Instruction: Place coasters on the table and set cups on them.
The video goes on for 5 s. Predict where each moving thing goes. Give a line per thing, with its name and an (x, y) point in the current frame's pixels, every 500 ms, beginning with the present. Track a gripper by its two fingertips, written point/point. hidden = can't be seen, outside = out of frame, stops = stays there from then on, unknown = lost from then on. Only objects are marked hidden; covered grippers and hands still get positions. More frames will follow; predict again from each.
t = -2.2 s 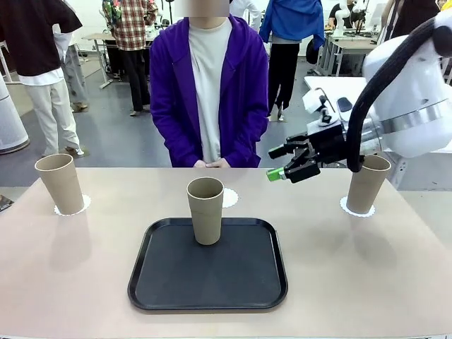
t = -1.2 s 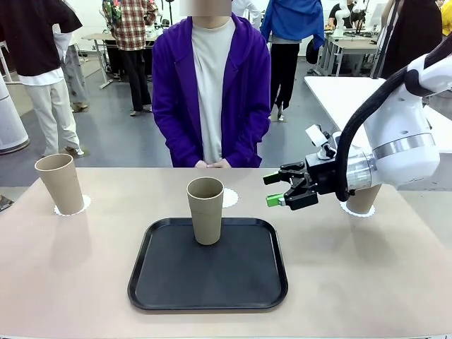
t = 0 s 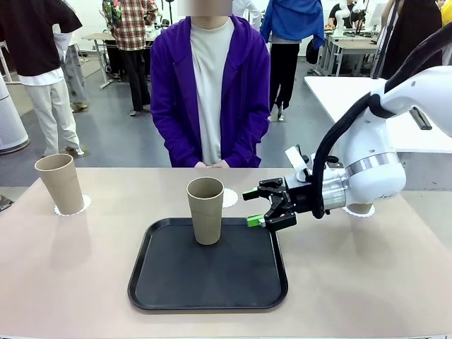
brown paper cup: (206, 210) (206, 210) (206, 210) (206, 210) (206, 210) (205, 210) (202, 209) (200, 208) (195, 200) (182, 165) (171, 140)
robot's right gripper: (244, 198)/(247, 221) (236, 206)/(240, 228) (227, 212)/(230, 233) (220, 212)/(222, 232) (214, 213)/(217, 233) (207, 212)/(209, 231) (199, 212)/(201, 231) (191, 221)/(191, 227) (189, 219)/(191, 229) (177, 177)/(178, 193) (164, 150)/(162, 164)

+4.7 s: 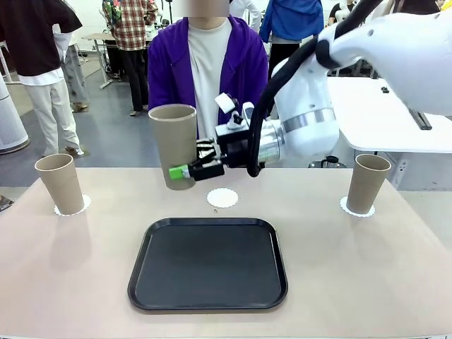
brown paper cup: (175, 145) (168, 137) (185, 128) (244, 117) (249, 129) (242, 131) (241, 135) (237, 146) (234, 155) (234, 160) (230, 166)
robot's right gripper: (170, 160)/(170, 174) (165, 152)/(162, 166) (174, 147)/(171, 160) (244, 125)/(242, 134) (241, 140)/(239, 148) (235, 143)/(233, 151) (235, 144)/(233, 152) (227, 160)/(230, 169) (225, 167)/(229, 176) (225, 167)/(229, 177) (221, 177)/(226, 187)

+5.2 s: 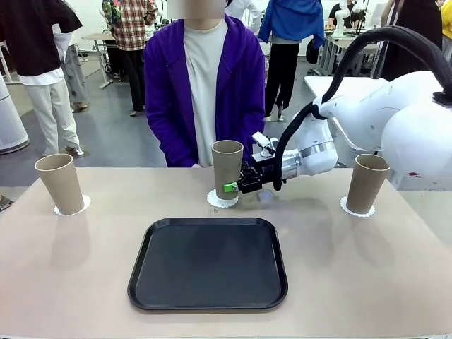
robot's right gripper: (219, 178)/(224, 188) (215, 179)/(220, 191) (215, 184)/(221, 196) (217, 185)/(225, 199) (218, 184)/(225, 198) (222, 182)/(229, 195) (227, 184)/(234, 197) (245, 166)/(245, 176) (255, 161)/(237, 167) (251, 160)/(224, 168) (251, 159)/(224, 166)

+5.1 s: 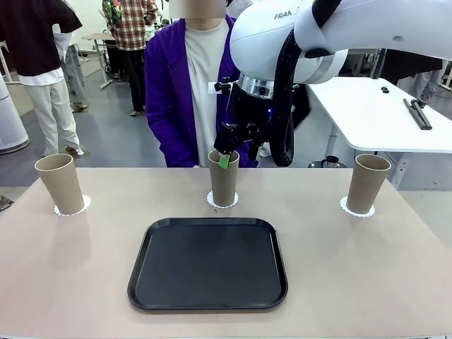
robot's right gripper: (251, 158)/(224, 166) (251, 158)/(223, 166) (258, 155)/(230, 161) (370, 165)/(331, 162) (427, 181)/(381, 173) (422, 175)/(379, 162) outside outside outside outside outside

